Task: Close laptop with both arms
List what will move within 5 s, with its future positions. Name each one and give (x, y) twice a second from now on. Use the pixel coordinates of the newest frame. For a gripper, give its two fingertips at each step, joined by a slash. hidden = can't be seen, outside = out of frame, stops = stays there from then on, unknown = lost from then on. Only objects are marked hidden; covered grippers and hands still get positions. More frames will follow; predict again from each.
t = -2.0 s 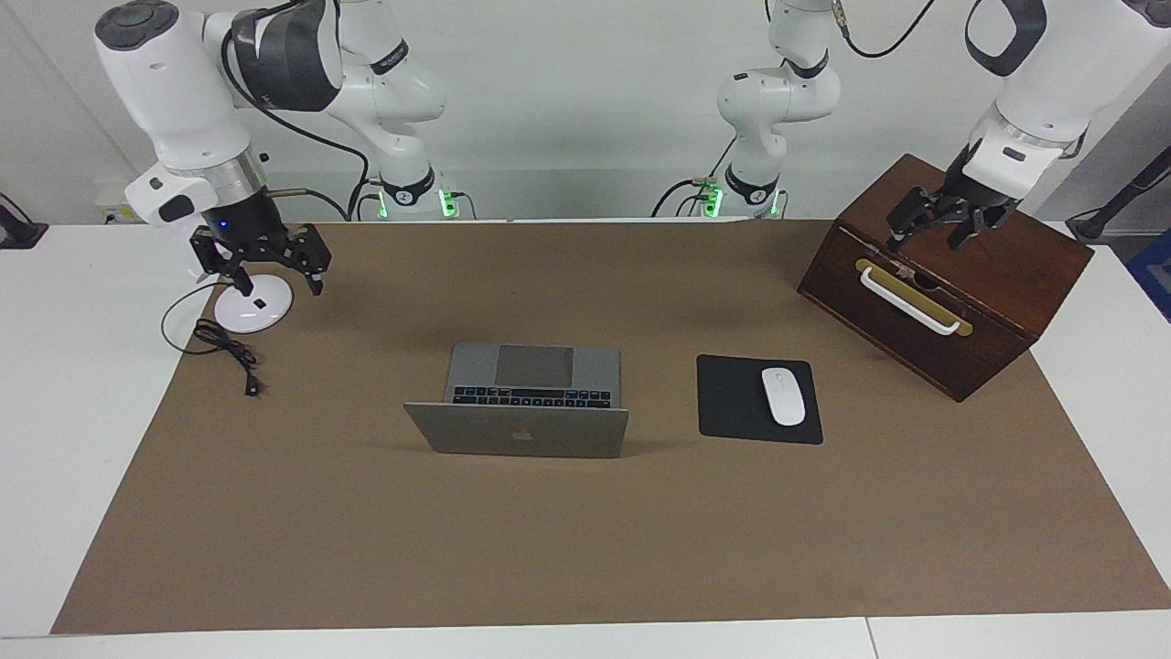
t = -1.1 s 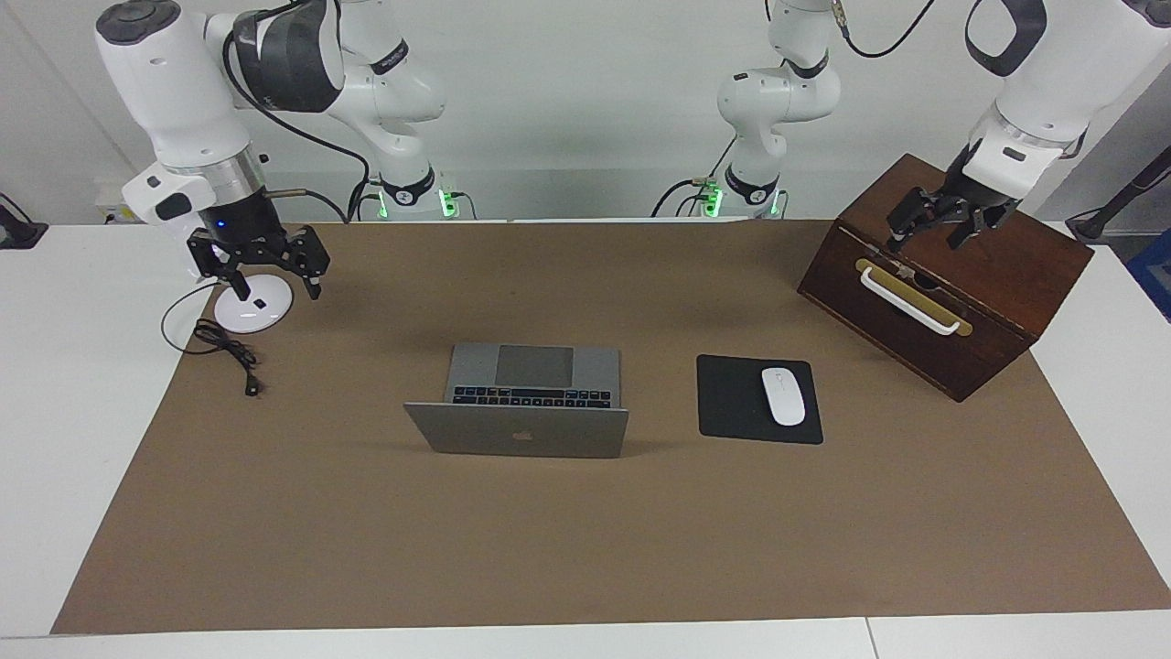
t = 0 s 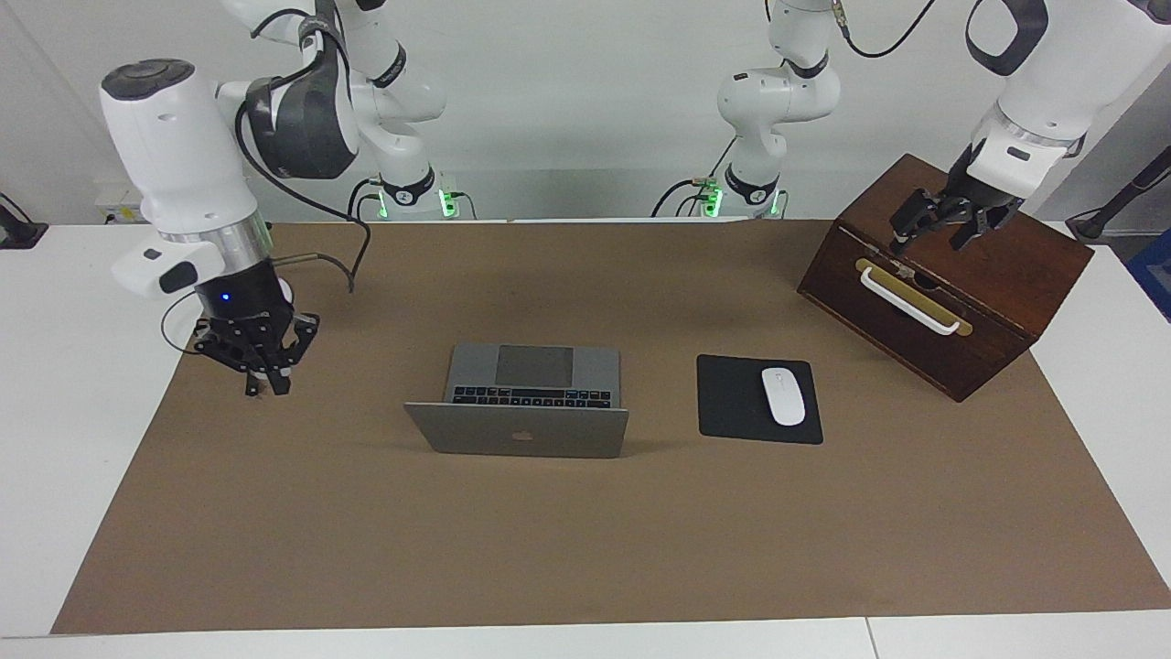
robot's left gripper: (900, 249)/(954, 244) (905, 253)/(944, 249) (927, 259)/(927, 259) (925, 295)/(925, 295) (877, 320)/(878, 320) (792, 339)/(793, 339) (713, 357)/(713, 357) (671, 363)/(671, 363) (628, 362)/(629, 363) (613, 378)/(613, 378) (604, 370)/(604, 370)
robot's right gripper: (280, 389)/(280, 389) (420, 428)/(421, 428) (465, 414)/(466, 414) (464, 416)/(465, 416) (490, 420)/(491, 420) (494, 429)/(494, 429) stops

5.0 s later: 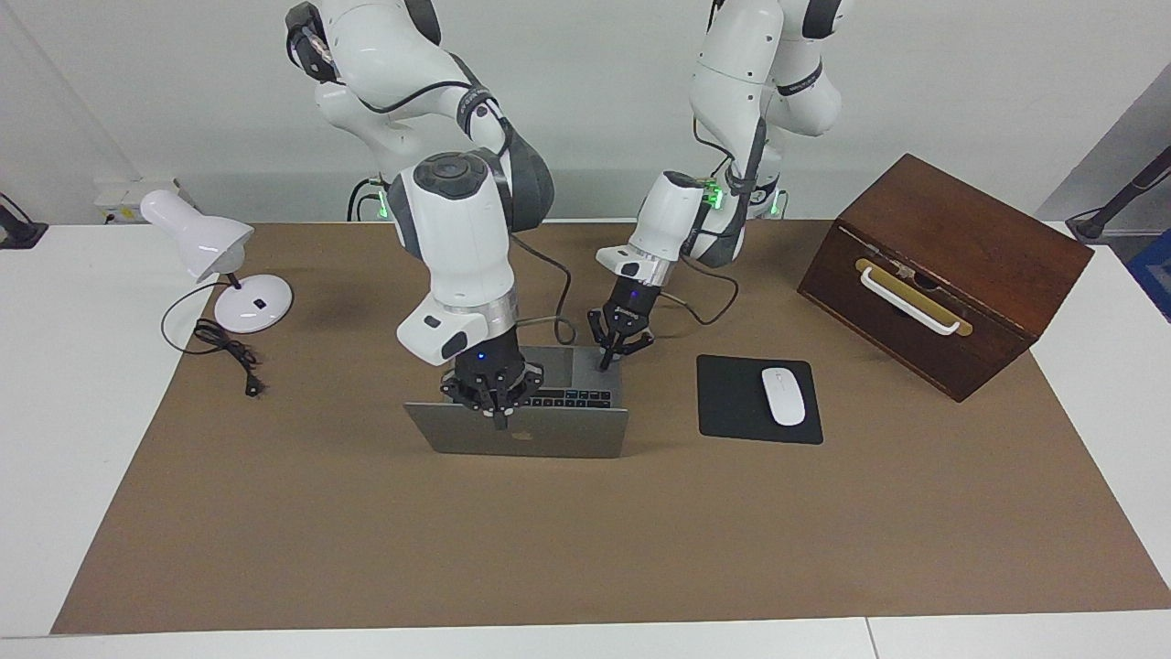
robot's right gripper: (501, 426)/(501, 426) (511, 404)/(511, 404) (518, 379)/(519, 379) (516, 376)/(517, 376) (515, 377)/(515, 377) stops

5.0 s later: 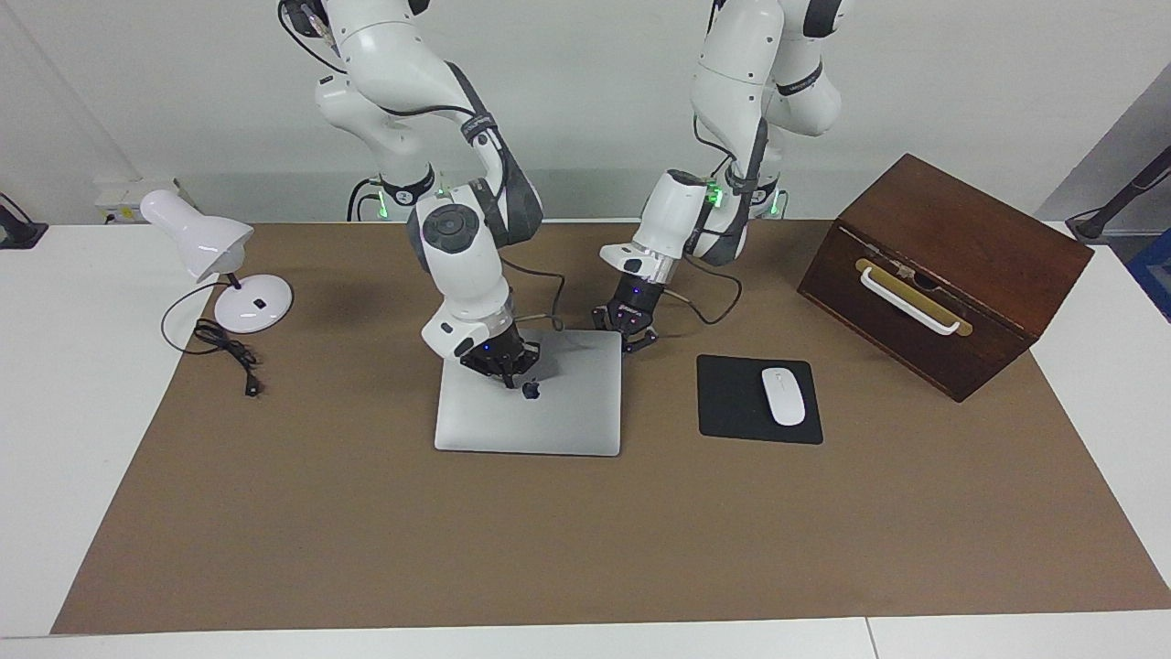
robot's left gripper: (607, 368)/(608, 368) (607, 368)/(608, 368) (607, 368)/(608, 368) (615, 365)/(615, 366) (633, 350)/(634, 350) (658, 322)/(658, 322) (715, 316)/(715, 317) (808, 301)/(837, 303) (869, 275)/(925, 272) (883, 250)/(942, 246) (884, 252)/(941, 247)
robot's right gripper: (511, 385)/(511, 385) (509, 381)/(509, 381) (461, 368)/(462, 368) (354, 335)/(382, 331) (262, 297)/(329, 291) (222, 285)/(287, 285) (237, 286)/(302, 285) (235, 285)/(299, 284) (230, 283)/(294, 283) (223, 280)/(288, 281) (220, 285)/(281, 286)

